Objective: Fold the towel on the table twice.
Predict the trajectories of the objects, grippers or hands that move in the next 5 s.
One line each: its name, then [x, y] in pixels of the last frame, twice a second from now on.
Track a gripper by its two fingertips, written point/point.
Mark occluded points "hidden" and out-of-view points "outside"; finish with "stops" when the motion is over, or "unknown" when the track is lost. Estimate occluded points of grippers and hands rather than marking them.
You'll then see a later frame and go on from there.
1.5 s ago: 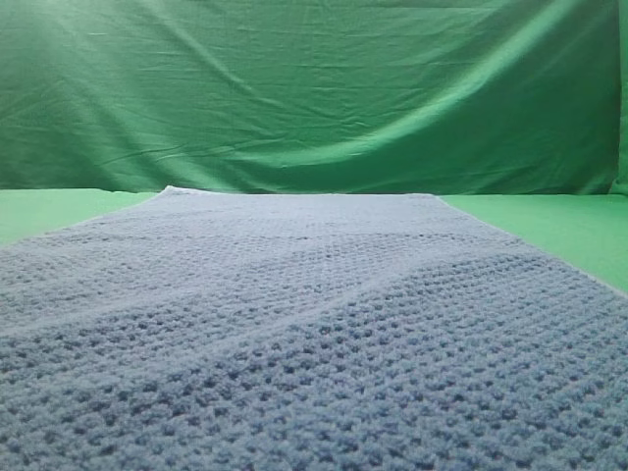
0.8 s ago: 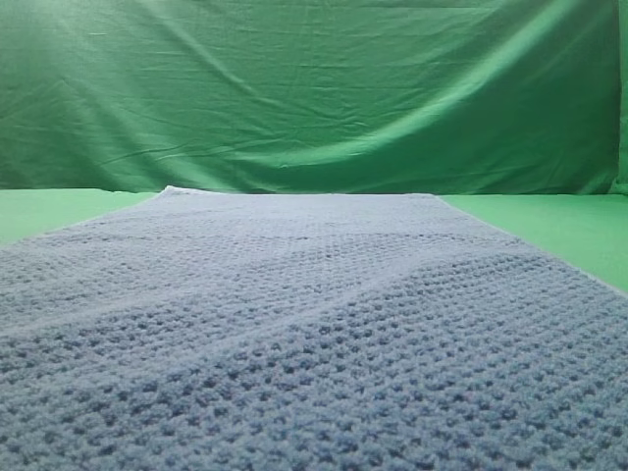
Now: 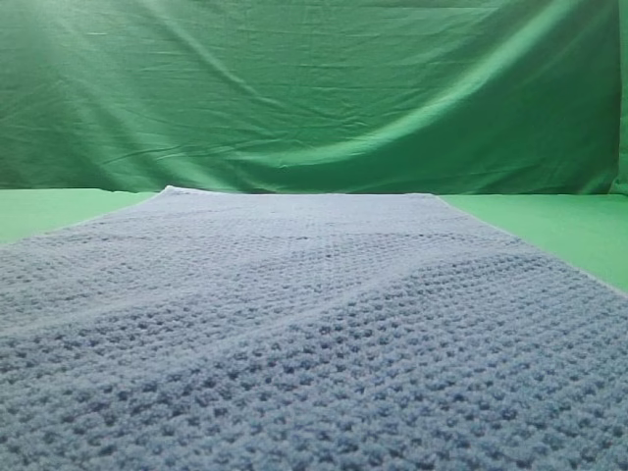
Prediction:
left gripper: outside outside outside outside outside [0, 152]/[14, 140] [1, 175]/[40, 162] [5, 186]/[83, 171] [5, 220]/[91, 214] [13, 235]/[87, 238] [27, 235]/[94, 240]
right gripper: outside outside outside outside outside [542, 133]/[626, 133] [510, 177]/[609, 175] [463, 209]/[562, 206] [442, 236]/[539, 232] [439, 240]/[530, 238] [440, 241]/[520, 237]

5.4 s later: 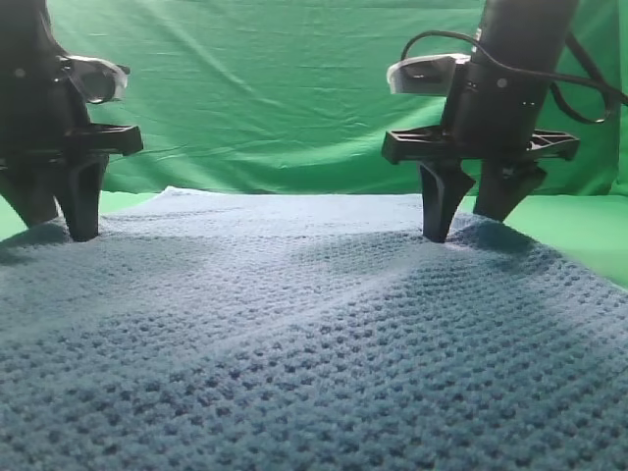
blue textured towel: [312, 329] [312, 324] [308, 230] [305, 136] [306, 107] [307, 111] [307, 112] [312, 122] [314, 169] [314, 197] [313, 213]
left gripper: [45, 232]/[84, 238] [68, 234]/[81, 236] outside outside outside outside outside outside outside [31, 114]/[46, 113] [76, 154]/[90, 153]
right gripper: [435, 241]/[485, 228] [439, 240]/[454, 235] outside outside outside outside outside outside outside [535, 120]/[554, 117] [494, 159]/[509, 156]

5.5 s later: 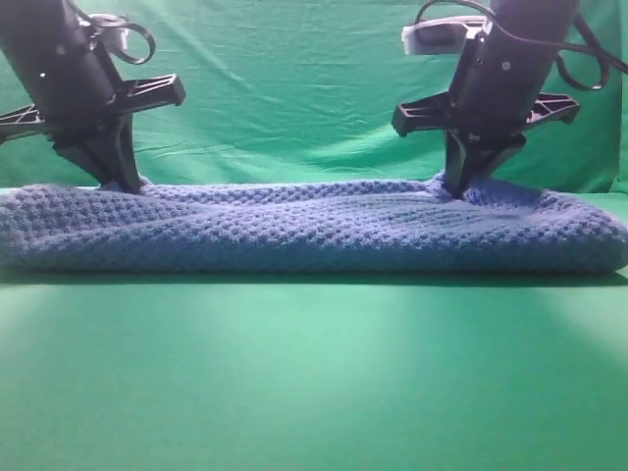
left gripper: [120, 191]/[132, 191] [78, 189]/[164, 186] [20, 0]/[102, 0] outside outside outside outside outside outside outside outside
right gripper: [454, 196]/[467, 193] [421, 186]/[491, 180] outside outside outside outside outside outside outside outside outside

